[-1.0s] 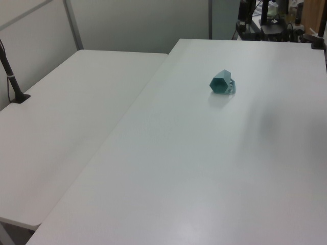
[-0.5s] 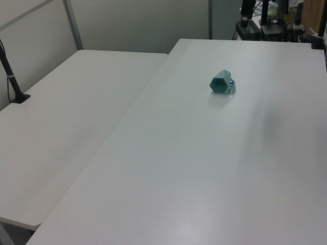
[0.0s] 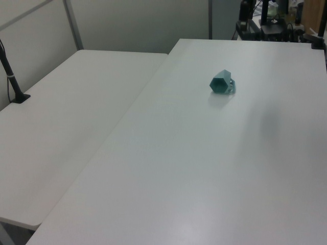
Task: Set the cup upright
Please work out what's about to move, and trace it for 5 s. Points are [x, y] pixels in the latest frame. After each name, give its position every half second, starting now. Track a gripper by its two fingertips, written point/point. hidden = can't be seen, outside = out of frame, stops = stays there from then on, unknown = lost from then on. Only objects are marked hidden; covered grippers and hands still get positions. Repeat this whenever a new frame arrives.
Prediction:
teal hexagonal cup: [222, 82] [222, 82] [222, 82] [222, 82] [222, 82] [222, 82] [222, 82] [221, 82] [220, 80] [214, 67] [220, 65]
gripper: [248, 19]/[242, 30] [233, 37]/[224, 56] [223, 56]/[219, 78] [225, 63]/[221, 83] [224, 62]/[219, 82] [224, 62]/[220, 81] [223, 69]/[221, 80] [221, 72]/[221, 75] [220, 72]/[220, 74] [218, 58]/[217, 60] [225, 58]/[224, 60]

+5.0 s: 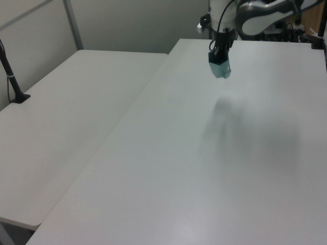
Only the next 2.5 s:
teal hexagonal cup: [220, 65] [227, 78] [227, 95] [226, 104] [224, 106] [224, 106]
gripper: [225, 58]/[223, 59] [233, 71]/[232, 72] [232, 92]/[230, 93] [230, 100]/[228, 101] [232, 97]/[225, 102] [231, 67]/[218, 74]

